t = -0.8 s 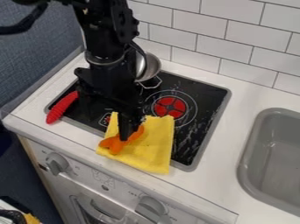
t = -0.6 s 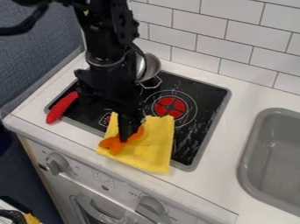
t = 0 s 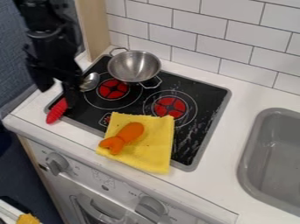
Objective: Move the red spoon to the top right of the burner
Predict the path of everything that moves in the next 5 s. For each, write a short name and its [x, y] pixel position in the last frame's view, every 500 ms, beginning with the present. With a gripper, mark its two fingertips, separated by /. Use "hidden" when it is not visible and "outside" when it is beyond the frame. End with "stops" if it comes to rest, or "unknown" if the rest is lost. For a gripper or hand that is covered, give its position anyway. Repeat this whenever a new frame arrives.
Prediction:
red-handled metal spoon: [71, 99] [71, 99] [71, 99] [76, 103] [61, 95] [115, 75] [174, 63] [190, 82] [195, 90] [201, 98] [202, 99]
black robot gripper: [45, 90]/[72, 106] [45, 95]/[70, 107] [64, 95]/[87, 108] [73, 96]/[86, 105] [61, 90]/[75, 97] [113, 68]/[129, 74] [169, 57]/[185, 62] [184, 80]/[200, 84] [189, 87]/[206, 92] [194, 94]/[211, 99] [191, 82]/[217, 90]

